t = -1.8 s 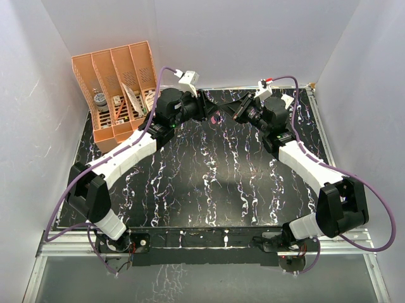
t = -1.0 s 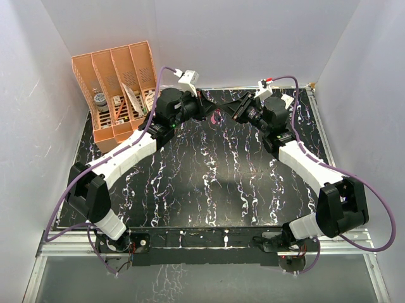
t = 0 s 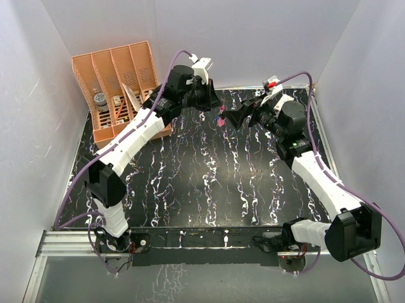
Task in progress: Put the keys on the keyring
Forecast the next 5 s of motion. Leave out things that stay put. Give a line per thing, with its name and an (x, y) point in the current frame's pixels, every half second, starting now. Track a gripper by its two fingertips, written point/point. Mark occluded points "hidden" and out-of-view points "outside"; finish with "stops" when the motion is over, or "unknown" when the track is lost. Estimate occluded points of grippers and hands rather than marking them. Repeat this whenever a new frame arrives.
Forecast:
keyring with pink strap and keys: (221, 117) (220, 119) (219, 123) (218, 126) (219, 117) (217, 131) (217, 133) (218, 132) (218, 131) stops
robot's left gripper: (222, 104)/(222, 104) (222, 107)/(223, 107) (223, 108)/(223, 108) (221, 114)/(222, 114) (218, 119)/(219, 119) (215, 129)/(216, 129) stops
robot's right gripper: (224, 111)/(241, 101) (216, 119)/(232, 110) (212, 119)/(227, 112) (212, 118)/(229, 111) (217, 123)/(233, 116) (227, 118)/(245, 113) (225, 118)/(241, 111) (223, 123)/(234, 115) (219, 128)/(232, 118) (213, 133)/(227, 121) (210, 133)/(224, 122)

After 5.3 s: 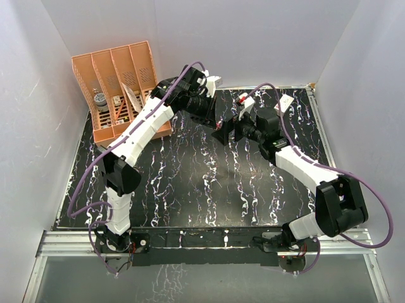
keyring with pink strap and keys: (219, 128) (218, 132) (218, 136) (217, 137) (218, 137) (219, 137) (219, 138) (216, 137) (214, 135) (213, 132) (215, 130)
robot's left gripper: (216, 128)/(216, 128) (214, 132)/(214, 133) (212, 135)/(213, 135) (213, 135)/(213, 135) (214, 135)/(214, 135) (215, 136)/(215, 136) (215, 136)/(216, 136) (216, 133)/(216, 133) (214, 129)/(218, 130) (212, 124)/(216, 125) (205, 113)/(211, 114)
robot's right gripper: (212, 133)/(227, 123) (220, 127)/(236, 119) (226, 122)/(244, 115) (223, 125)/(233, 117) (219, 130)/(224, 125) (216, 132)/(220, 127) (215, 131)/(216, 130) (216, 130)/(217, 129) (215, 128)/(216, 127) (216, 126)/(216, 126) (218, 125)/(218, 125)

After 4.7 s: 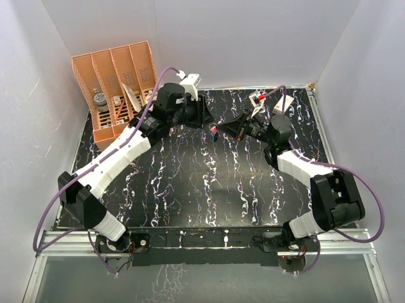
robot's left gripper: (209, 118)/(214, 119) (204, 117)/(209, 118) (210, 115)/(214, 116) (212, 116)/(217, 118) (211, 118)/(216, 119) (215, 120)/(218, 121) (216, 121)/(217, 121) (216, 120)/(217, 120) (213, 119)/(214, 119) (215, 112)/(216, 112) (214, 117)/(214, 117)
robot's right gripper: (216, 126)/(217, 125) (219, 123)/(219, 123) (219, 123)/(219, 122) (219, 121)/(219, 121) (220, 120)/(220, 120) (220, 120)/(220, 120) (220, 120)/(220, 120) (220, 119)/(220, 119) (222, 117)/(230, 109) (218, 123)/(232, 111) (206, 129)/(221, 118)

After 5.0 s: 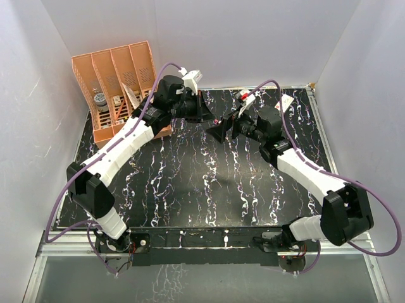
keyring with pink strap and keys: (216, 125) (215, 124) (215, 126) (216, 130) (214, 133) (211, 137) (206, 135) (216, 124) (216, 120) (218, 125) (218, 127)
robot's left gripper: (214, 117)/(214, 117) (212, 122)/(212, 122) (211, 124)/(211, 124) (211, 133)/(212, 133) (211, 135)/(211, 135) (210, 135)/(210, 135) (205, 135)/(205, 135) (194, 126)/(195, 126) (211, 120)/(212, 120) (214, 125)/(214, 125) (215, 128)/(216, 128)
robot's right gripper: (206, 129)/(221, 118) (206, 128)/(221, 118) (212, 125)/(227, 116) (214, 124)/(230, 114) (223, 118)/(241, 111) (219, 126)/(232, 117) (220, 125)/(235, 117) (224, 120)/(240, 114) (221, 127)/(234, 119) (223, 124)/(233, 116) (220, 125)/(228, 117)

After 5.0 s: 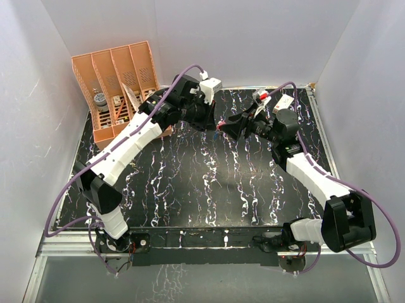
keyring with pink strap and keys: (218, 128) (219, 131) (219, 132) (220, 132) (220, 132) (218, 130) (215, 128) (211, 127) (210, 135) (199, 145) (196, 148)
robot's left gripper: (215, 128)/(216, 128) (216, 130)/(217, 131) (218, 130)/(218, 131) (217, 124)/(217, 124) (215, 122)/(215, 122) (217, 118)/(217, 118) (213, 112)/(213, 113) (210, 112)/(211, 112) (211, 121)/(212, 121) (200, 137)/(200, 137) (196, 131)/(197, 131)
robot's right gripper: (220, 125)/(228, 117) (221, 121)/(230, 114) (219, 122)/(227, 116) (219, 123)/(227, 117) (220, 124)/(227, 118) (220, 123)/(228, 117) (218, 121)/(226, 115) (217, 122)/(225, 114) (222, 121)/(232, 117) (230, 117)/(243, 114) (232, 118)/(245, 116)

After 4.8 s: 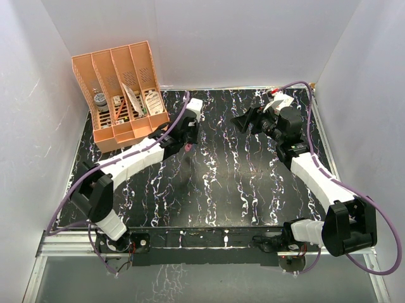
keyring with pink strap and keys: (189, 146) (210, 153) (210, 152) (210, 152) (211, 152) (210, 146) (208, 129) (206, 115) (211, 113) (218, 112) (216, 113)
robot's left gripper: (194, 132)/(194, 132) (202, 134)/(206, 135) (181, 122)/(193, 122) (168, 126)/(180, 124) (163, 129)/(176, 127) (160, 129)/(173, 127) (159, 129)/(172, 127) (161, 130)/(173, 127) (171, 122)/(183, 122) (183, 120)/(193, 122) (189, 120)/(198, 121)
robot's right gripper: (232, 118)/(245, 116) (234, 117)/(248, 115) (214, 133)/(225, 128) (194, 145)/(205, 139) (191, 147)/(201, 141) (192, 151)/(201, 145) (198, 147)/(200, 146) (206, 97)/(207, 97) (208, 98)/(209, 97) (209, 96)/(210, 95) (207, 94)/(208, 94)

